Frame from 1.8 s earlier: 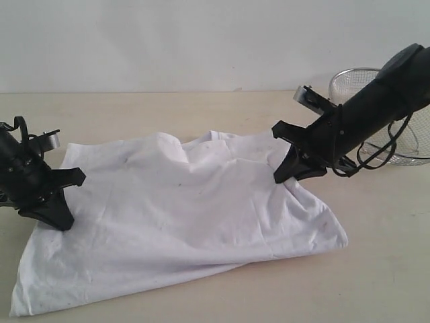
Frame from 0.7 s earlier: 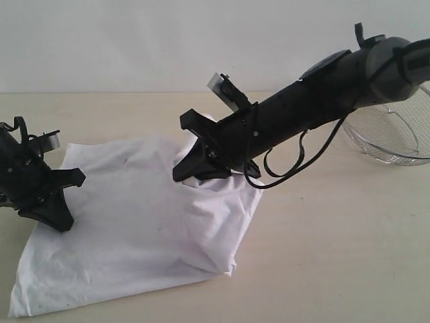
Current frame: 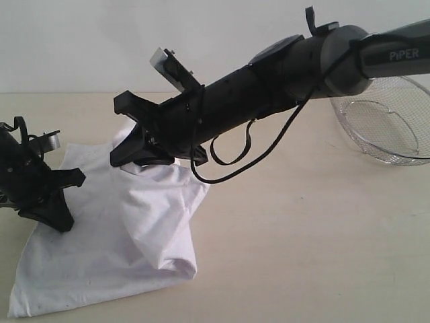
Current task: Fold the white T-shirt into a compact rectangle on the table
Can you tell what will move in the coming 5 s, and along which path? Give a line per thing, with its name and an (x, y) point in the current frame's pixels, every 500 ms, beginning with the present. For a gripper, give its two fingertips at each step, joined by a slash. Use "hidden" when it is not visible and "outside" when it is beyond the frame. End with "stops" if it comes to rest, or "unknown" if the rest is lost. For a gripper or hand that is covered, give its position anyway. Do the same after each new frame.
white T-shirt: (106, 222) (102, 228) (97, 234) (97, 233) (98, 231) stops
robot's left gripper: (69, 229)/(71, 229) (53, 202)/(55, 201) (4, 181)/(6, 181) outside outside outside (6, 169)/(9, 169) (24, 165)/(26, 164) (80, 159)/(82, 158) (76, 167)/(108, 162) (72, 172)/(107, 183)
robot's right gripper: (113, 161)/(113, 162) (90, 168)/(91, 168) (70, 173)/(70, 174) (54, 179)/(55, 179) (21, 174)/(75, 187) (27, 173)/(72, 184) (39, 188)/(84, 194) (80, 197)/(122, 197) (164, 145)/(167, 145) (222, 175)/(222, 175) (222, 172)/(222, 172)

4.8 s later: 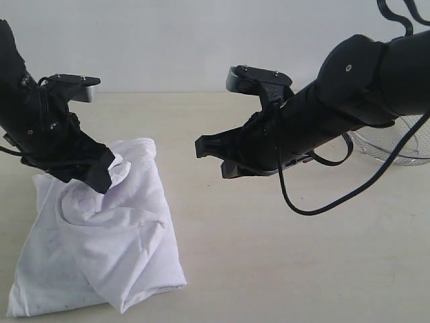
white T-shirt: (99, 229) (99, 229) (98, 229) (95, 228) (93, 227) (90, 226) stops
robot's left gripper: (72, 179)/(107, 189) (80, 179)/(115, 191) (85, 189)/(92, 191) (51, 182)/(55, 183) (22, 170)/(57, 175) outside/(25, 174) (50, 152)/(63, 149) (116, 190)/(119, 190) (89, 210)/(92, 210) (42, 222)/(45, 223) (0, 200)/(4, 201)
robot's right gripper: (222, 172)/(222, 172) (222, 172)/(222, 172) (222, 172)/(222, 172) (222, 172)/(222, 172) (222, 172)/(222, 172) (222, 172)/(222, 172) (222, 172)/(222, 172) (222, 172)/(222, 172) (222, 173)/(222, 173) (222, 173)/(222, 173) (231, 187)/(232, 187)

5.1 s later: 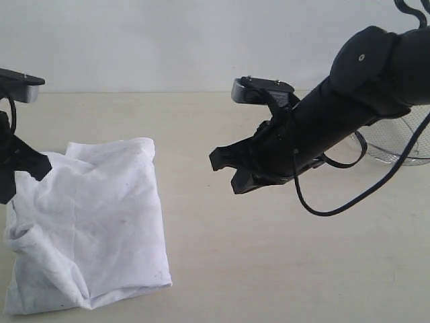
white T-shirt: (88, 226) (86, 227) (84, 229) (82, 231) (81, 231) (81, 231) (81, 231) (75, 232) (69, 230) (64, 206) (62, 174)
robot's left gripper: (10, 197)/(13, 198) (40, 243)/(43, 244) outside outside (26, 243)/(30, 242) outside (0, 250)/(4, 250) (0, 250)/(4, 250) (4, 244)/(7, 244) (23, 201)/(26, 200) (30, 182)/(33, 182)
robot's right gripper: (233, 188)/(234, 188) (210, 182)/(210, 182) (199, 193)/(200, 193) (171, 204)/(191, 211) (160, 160)/(179, 177) (162, 167)/(180, 181) (135, 199)/(155, 209) (114, 215)/(135, 224) (113, 211)/(113, 212) (107, 172)/(107, 172) (102, 137)/(111, 148)

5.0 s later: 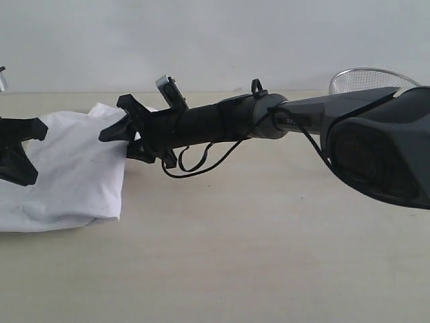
white T-shirt: (62, 172) (64, 172) (82, 176) (82, 176) (83, 176) (84, 176) (86, 176) (77, 173) (71, 169) stops
robot's left gripper: (32, 182)/(35, 181) (45, 190)/(47, 189) (51, 168)/(54, 167) (74, 168)/(76, 167) (101, 164)/(103, 163) (100, 167)/(102, 167) (103, 153)/(105, 153) (83, 154)/(86, 154) (70, 147)/(71, 147) (84, 123)/(86, 122) (80, 81)/(82, 80)
robot's right gripper: (99, 134)/(113, 150) (111, 133)/(114, 136) (122, 156)/(156, 169) (152, 156)/(179, 162) (167, 159)/(187, 162) (207, 167)/(229, 167) (214, 152)/(237, 152) (217, 155)/(240, 154) (217, 155)/(240, 154) (216, 156)/(239, 156) (224, 115)/(246, 114)

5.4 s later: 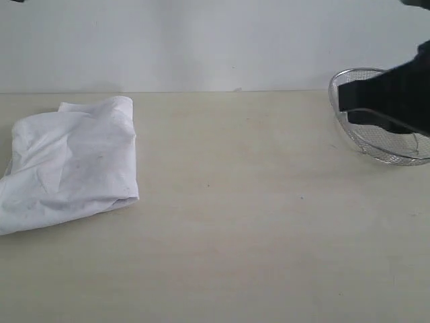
robot's left gripper: outside outside (8, 137)/(10, 136) outside outside outside outside outside stops
robot's right gripper: (354, 113)/(355, 113) (392, 146)/(392, 146) (392, 138)/(392, 138) (392, 136)/(392, 136) (392, 136)/(392, 136) (392, 134)/(392, 134) (392, 133)/(392, 133) (392, 133)/(392, 133) (392, 133)/(392, 133) outside outside

